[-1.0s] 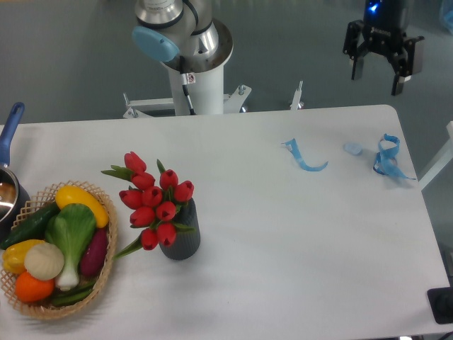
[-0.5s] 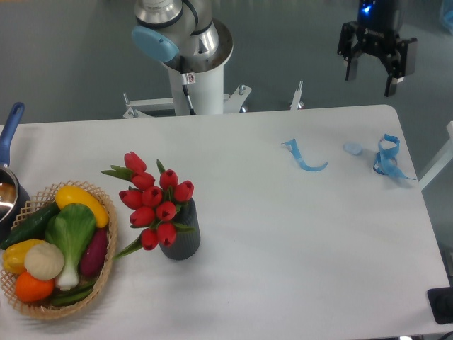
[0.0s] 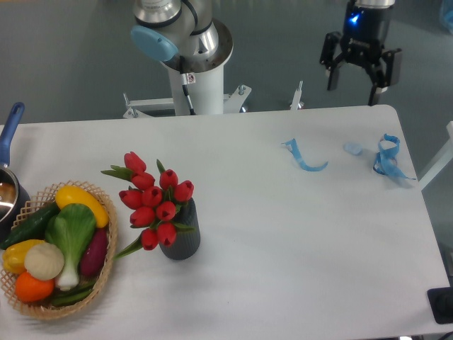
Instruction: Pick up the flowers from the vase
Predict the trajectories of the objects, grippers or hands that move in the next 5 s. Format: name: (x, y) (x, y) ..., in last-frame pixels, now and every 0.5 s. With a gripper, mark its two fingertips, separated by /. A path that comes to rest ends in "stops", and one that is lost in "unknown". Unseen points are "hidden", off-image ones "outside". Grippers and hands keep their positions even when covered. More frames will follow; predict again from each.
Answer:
red tulip bouquet: (156, 203) (156, 203) (156, 203) (156, 203) (156, 203) (156, 203) (156, 203) (155, 203) (157, 201) (159, 191) (157, 168)
gripper: (371, 103)/(333, 89) (338, 132)/(297, 117) (287, 180)/(251, 159) (229, 195)/(196, 167) (190, 200)/(163, 169) (182, 213)/(157, 181) (172, 224)/(148, 190) (165, 222)/(150, 202) (168, 220)/(159, 207) (164, 210)/(153, 197) (159, 192)/(147, 179)

